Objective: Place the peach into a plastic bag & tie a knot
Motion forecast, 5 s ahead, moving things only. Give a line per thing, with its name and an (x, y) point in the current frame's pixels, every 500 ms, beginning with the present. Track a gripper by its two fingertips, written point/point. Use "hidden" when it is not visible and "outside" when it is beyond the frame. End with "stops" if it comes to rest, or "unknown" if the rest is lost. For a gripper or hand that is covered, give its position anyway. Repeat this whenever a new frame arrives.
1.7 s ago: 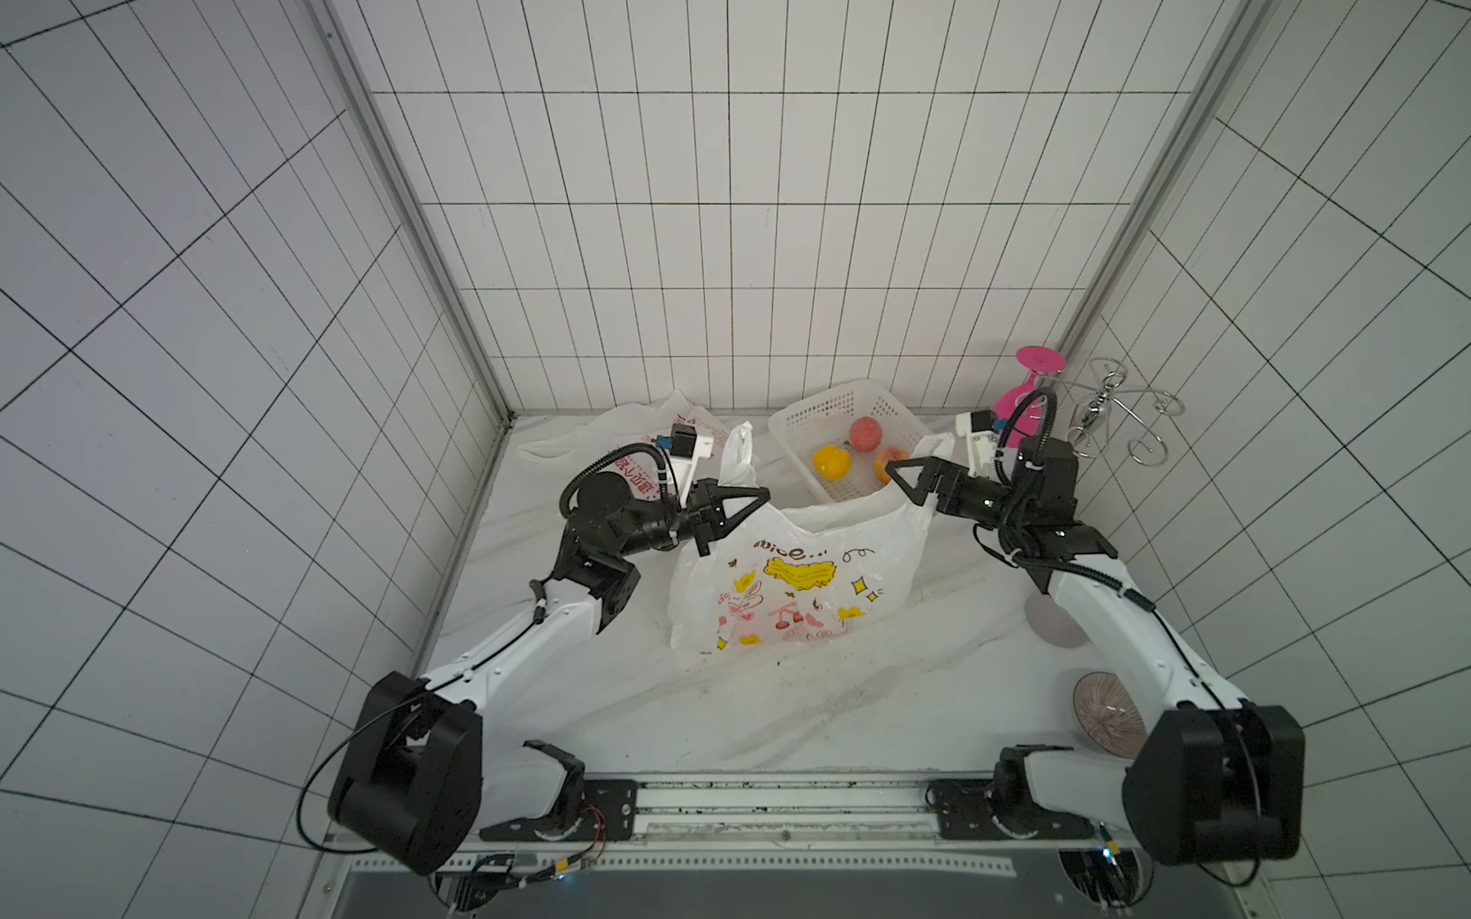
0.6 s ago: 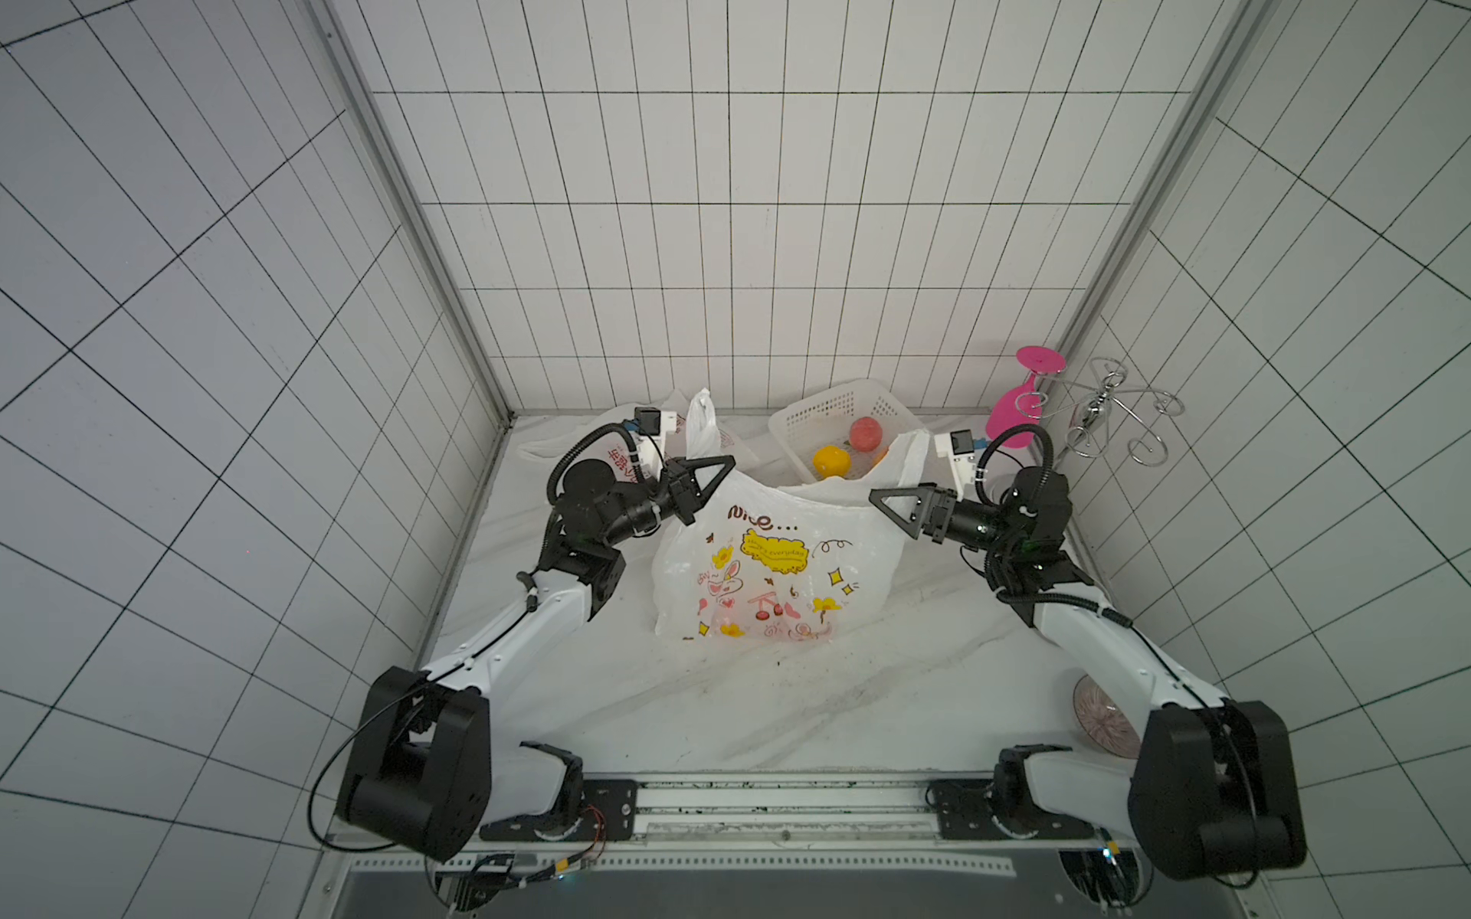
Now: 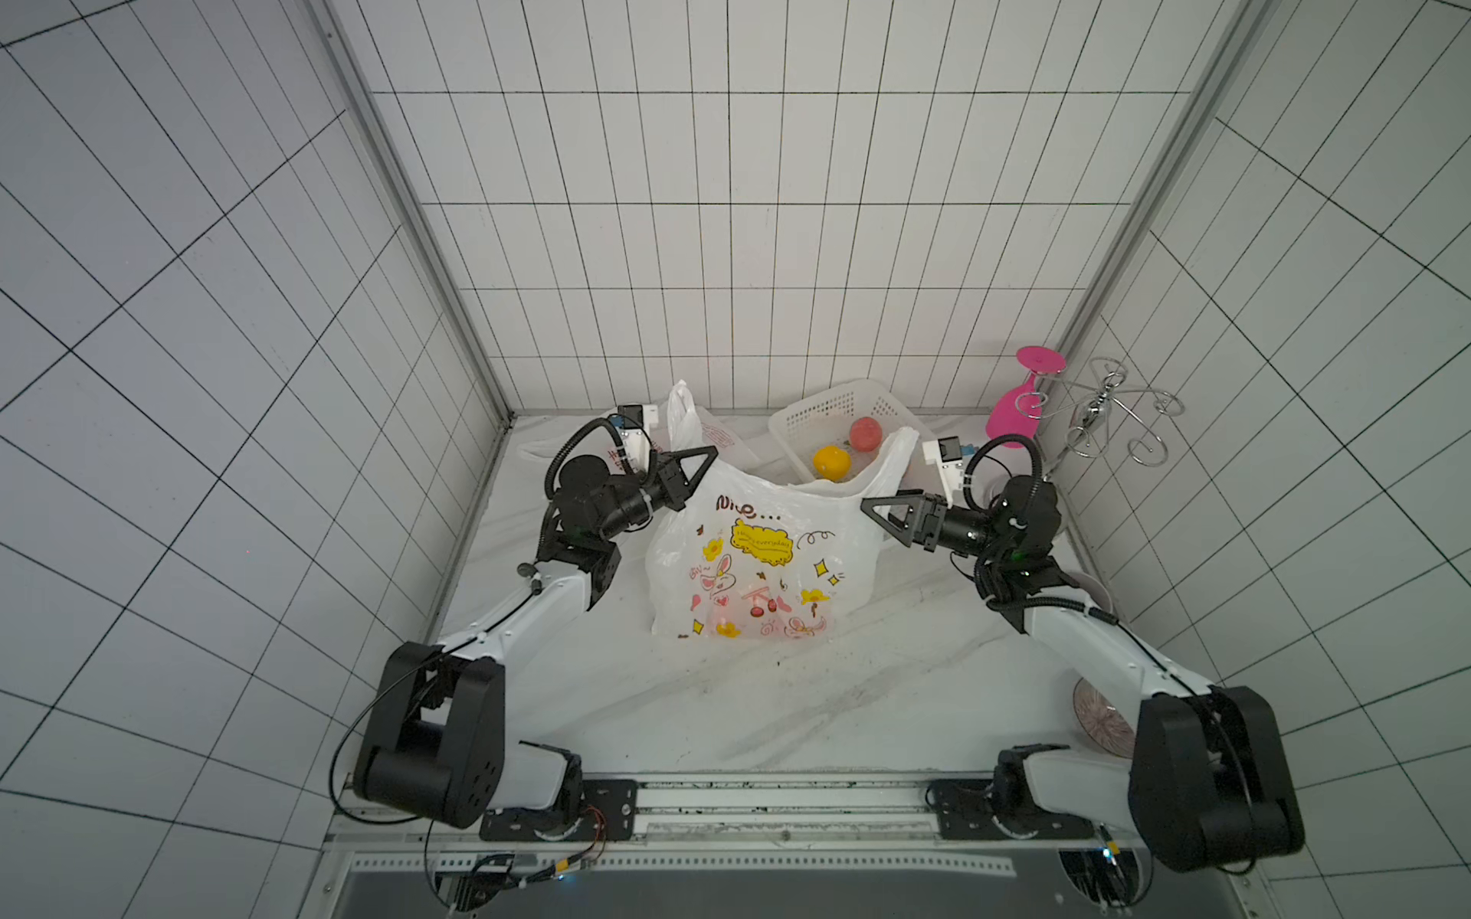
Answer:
white plastic bag with cartoon print: (765, 549) (754, 572) (745, 593) (747, 606) (747, 612) (747, 614) (747, 616) (746, 613) (746, 611) (745, 608) (745, 599)
robot's left gripper: (716, 451)/(716, 451) (721, 460)/(721, 460) (758, 517)/(758, 517) (777, 546)/(783, 550) (768, 547)/(784, 565) (771, 536)/(789, 563) (786, 544)/(794, 560) (782, 540)/(783, 541) (784, 541)/(786, 543) (780, 536)/(783, 541) (773, 528)/(773, 528)
robot's right gripper: (861, 504)/(865, 498) (858, 499)/(858, 499) (826, 558)/(827, 557) (801, 557)/(801, 556) (793, 565)/(794, 564) (790, 579)/(790, 578) (784, 572)/(784, 571) (795, 559)/(810, 533) (783, 484)/(813, 489) (786, 499)/(787, 499) (788, 493)/(788, 493)

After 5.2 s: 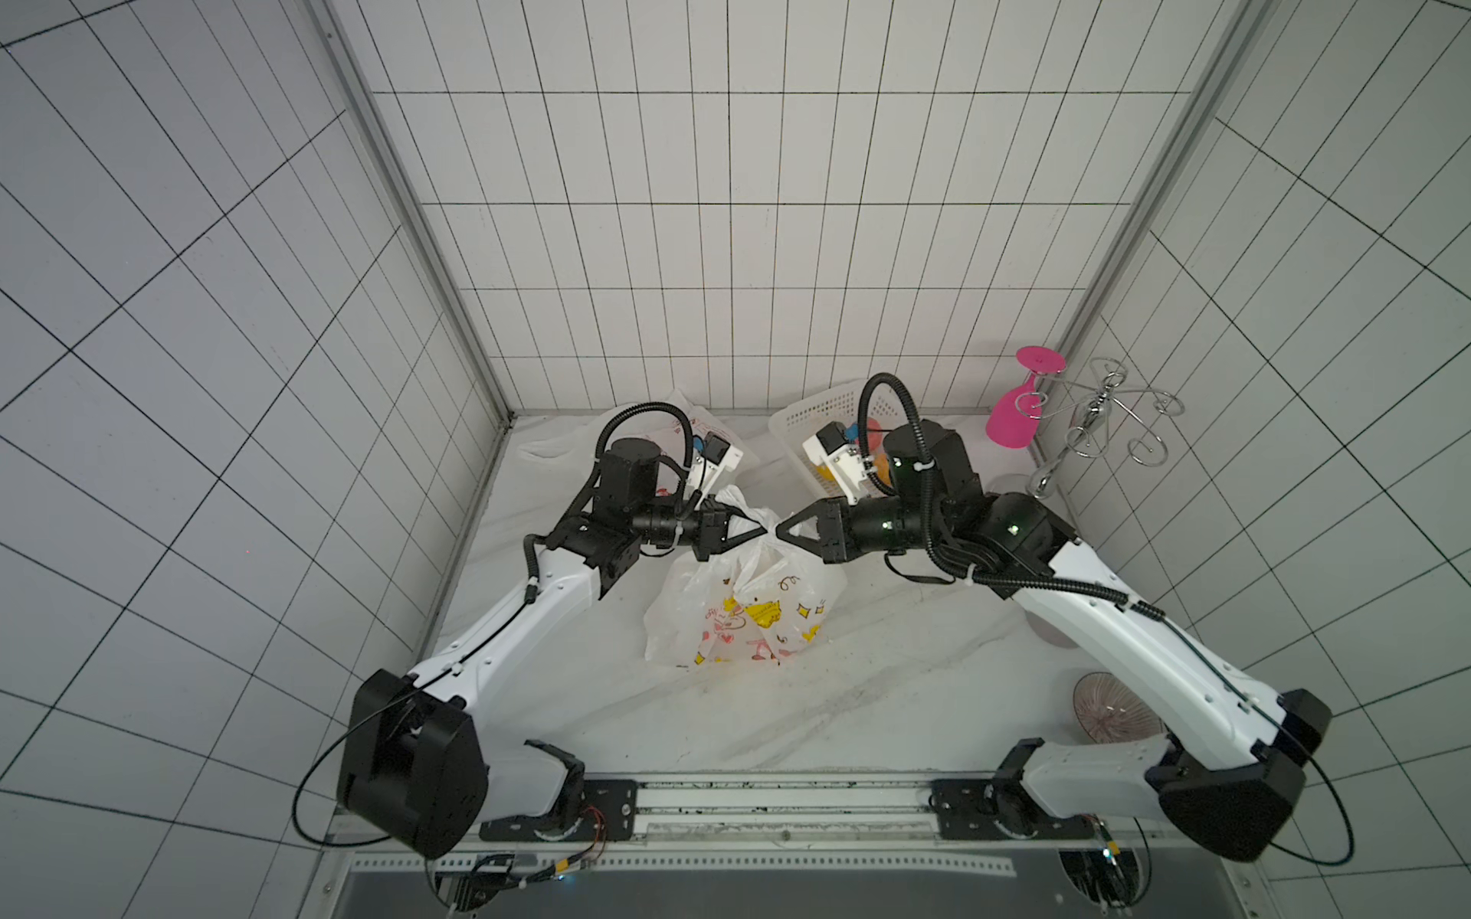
robot's left gripper: (770, 525)/(770, 525) (764, 532)/(767, 536) (752, 540)/(763, 552) (759, 540)/(765, 548) (761, 538)/(761, 538) (768, 554)/(768, 554) stops
robot's right gripper: (776, 533)/(776, 533) (759, 559)/(759, 558) (759, 552)/(759, 551) (755, 555)/(755, 555) (750, 583)/(761, 573) (791, 566)/(810, 538) (774, 599)/(782, 552) (758, 584)/(763, 556) (754, 578)/(760, 546) (761, 571)/(769, 538) (761, 573)/(765, 554)

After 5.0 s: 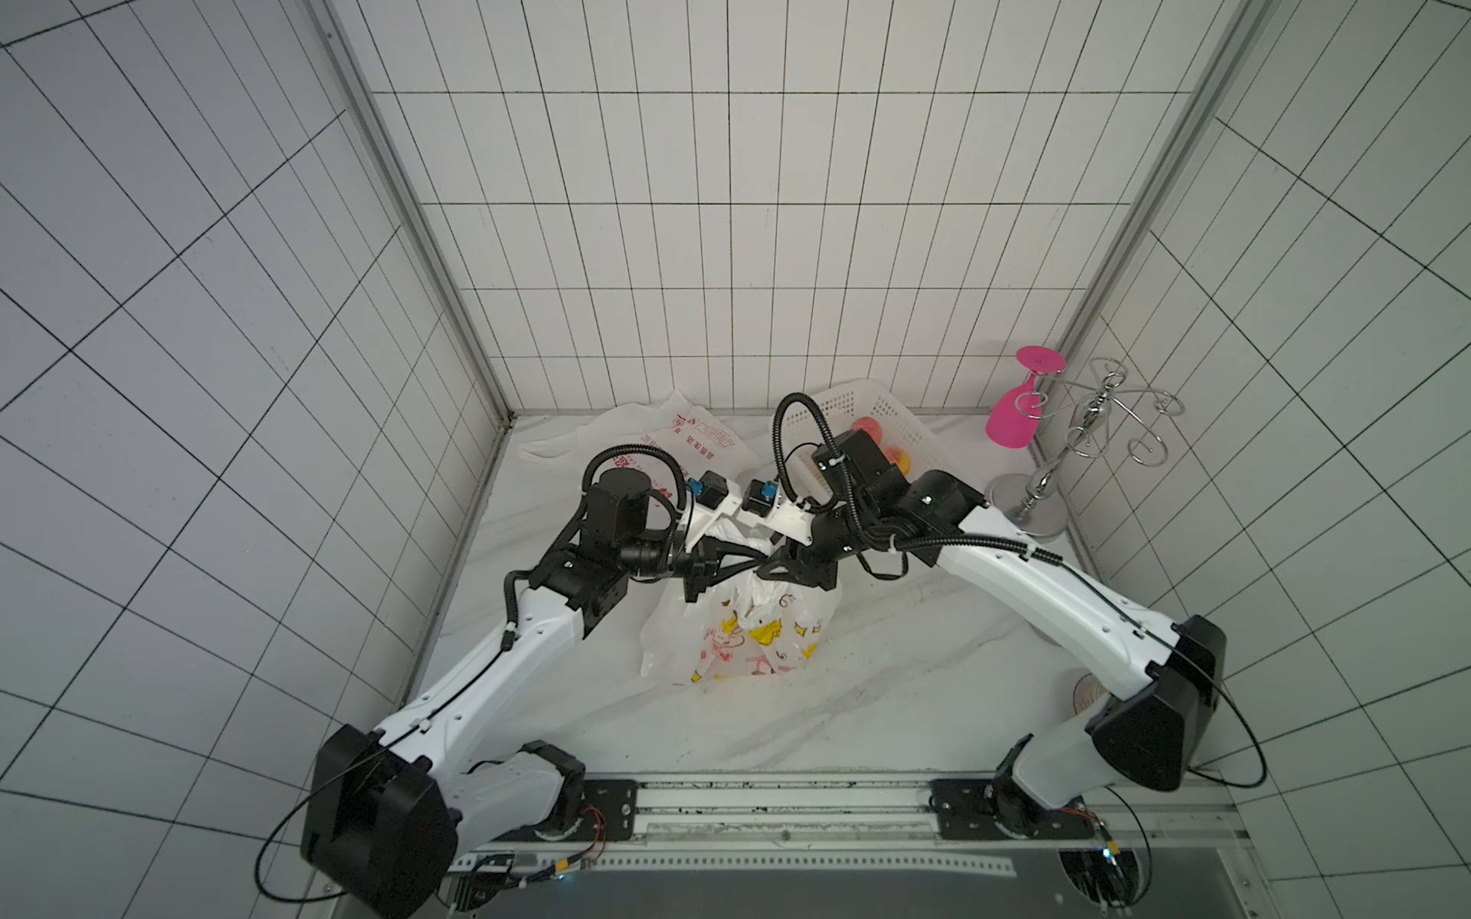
robot's left gripper: (766, 558)/(766, 558) (753, 556)/(758, 569) (758, 580)/(760, 583) (787, 573)/(791, 583) (729, 541)/(737, 554) (745, 530)/(752, 537) (708, 508)/(715, 514) (739, 517)/(745, 519) (744, 515)/(751, 516) (747, 506)/(747, 506) (735, 496)/(735, 496)
robot's right gripper: (761, 573)/(765, 554) (762, 554)/(762, 553) (760, 538)/(760, 537) (744, 507)/(748, 502) (758, 502)/(758, 501) (749, 504)/(751, 502) (754, 500)/(755, 499) (754, 501)/(754, 500) (752, 503)/(753, 502) (752, 505)/(754, 502) (776, 509)/(790, 494)

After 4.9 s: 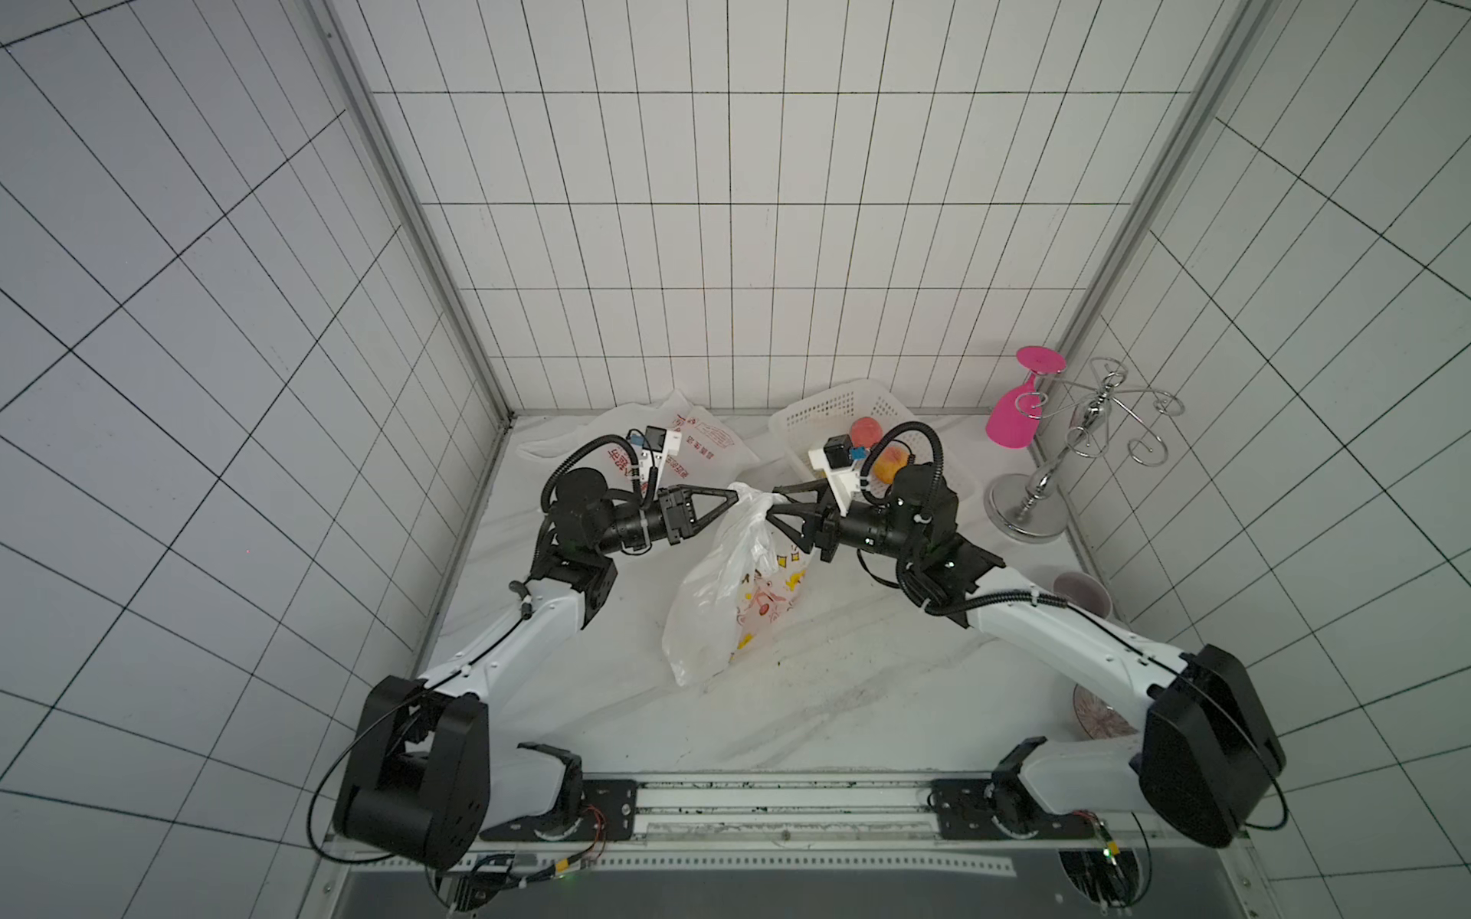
white plastic bag with cartoon print: (735, 584) (733, 577) (731, 577) (733, 579) (768, 588) (764, 595) (757, 602) (747, 607) (773, 582) (783, 566) (712, 559)
white plastic bag with red text: (650, 457) (650, 457) (650, 457) (650, 457) (650, 457) (650, 457) (650, 457) (650, 457) (650, 456) (652, 452) (647, 414)
robot's left gripper: (735, 496)/(735, 496) (730, 493)/(730, 493) (732, 494)/(732, 494) (727, 491)/(727, 491) (675, 504)/(675, 504) (648, 544)/(648, 544) (645, 499)/(661, 495) (609, 477)/(637, 469) (619, 526)/(654, 523) (642, 537)/(646, 537) (602, 368)/(602, 368)
robot's right gripper: (763, 509)/(774, 493) (805, 551)/(827, 548) (750, 546)/(780, 544) (770, 541)/(771, 541) (856, 572)/(857, 573) (881, 581)/(882, 581) (856, 590)/(891, 596) (756, 586)/(800, 566) (786, 555)/(793, 553) (797, 530)/(800, 529) (725, 525)/(726, 525)

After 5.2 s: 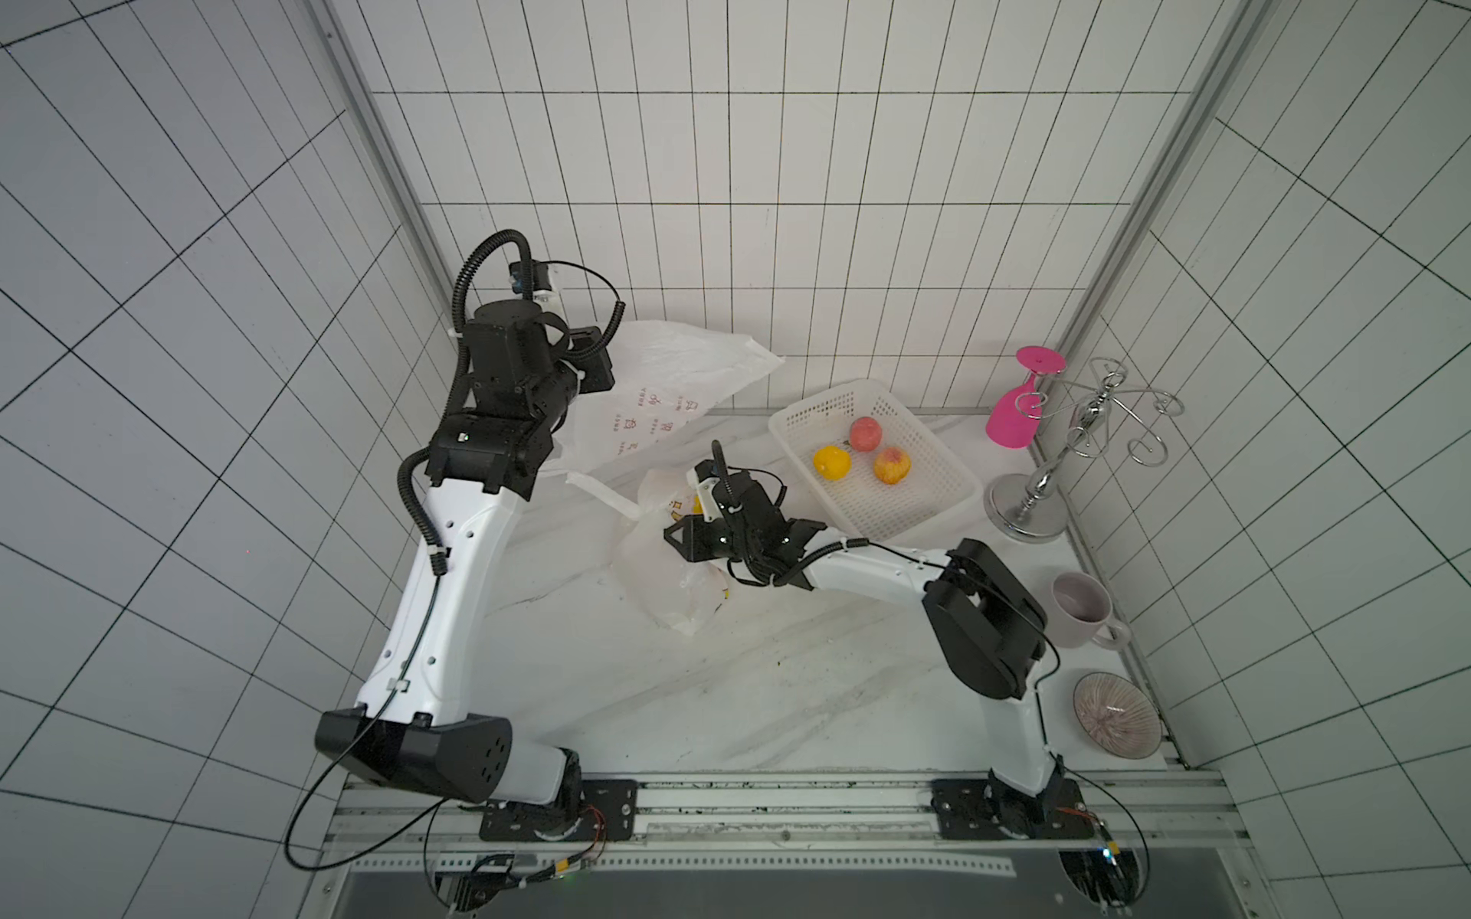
white plastic bag with red text: (644, 391) (671, 402) (747, 432) (754, 466) (745, 482) (722, 503) (804, 510) (832, 522) (832, 519) (795, 526) (763, 533)
robot's left gripper: (595, 335)/(595, 335) (637, 338)/(637, 338) (755, 372)/(755, 372) (760, 390)/(760, 390) (783, 410)/(783, 410) (802, 407)/(802, 407) (660, 387)/(710, 406) (735, 553)/(780, 585) (774, 549)/(810, 585) (744, 523)/(744, 523) (743, 551)/(743, 551)
robot's right gripper: (668, 532)/(677, 531) (718, 456)/(750, 455) (794, 477)/(846, 432) (834, 473)/(889, 419) (809, 501)/(841, 444) (827, 436)/(828, 435) (869, 435)/(869, 434) (884, 451)/(885, 451) (879, 458)/(879, 457) (877, 495)/(877, 495) (861, 527)/(886, 535)

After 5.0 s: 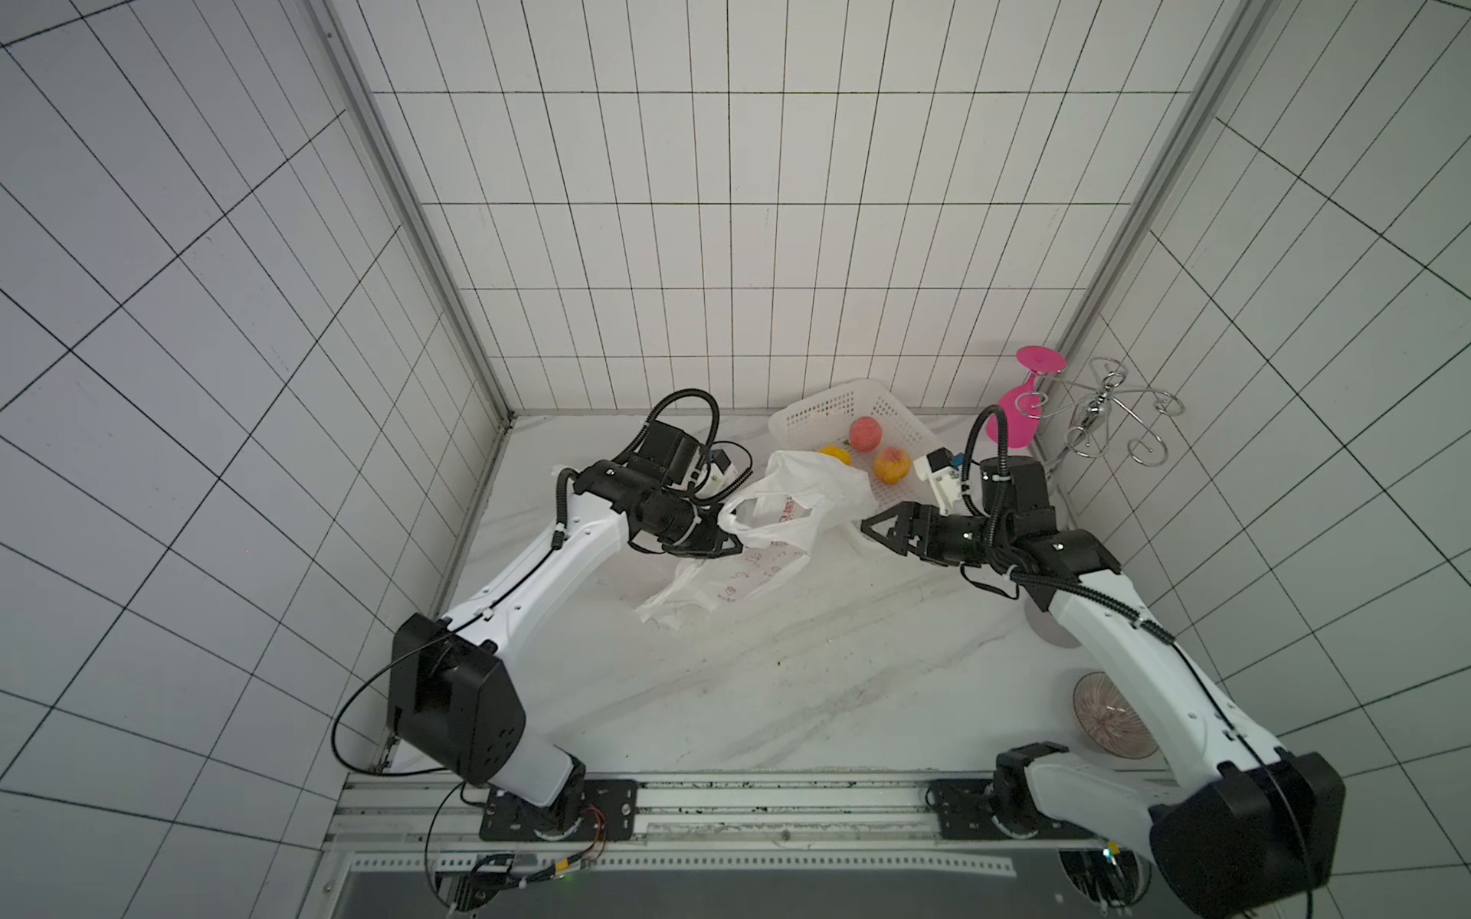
white plastic bag with red text: (763, 533) (762, 549) (761, 564) (764, 579) (779, 591) stops
orange-red peach: (892, 464) (890, 465) (888, 466) (886, 458) (876, 426) (774, 546) (772, 570) stops
yellow peach: (832, 462) (832, 462) (832, 462) (832, 462) (832, 462) (832, 462) (832, 462) (832, 462) (832, 462) (828, 462) (839, 426)
robot's left gripper: (743, 551)/(743, 551) (719, 510)/(719, 510) (720, 503)/(720, 503) (740, 513)/(740, 513) (759, 523)/(759, 523) (763, 520)/(763, 520) (763, 524)/(763, 524) (757, 530)/(757, 530) (740, 552)/(740, 552) stops
robot's right gripper: (861, 527)/(886, 535) (897, 472)/(934, 490) (880, 456)/(924, 471) (877, 455)/(903, 463) (865, 415)/(892, 422) (742, 562)/(766, 547) (771, 569)/(798, 551) (791, 551)/(828, 533) (843, 453)/(883, 465) (816, 446)/(852, 460) (821, 434)/(845, 442)

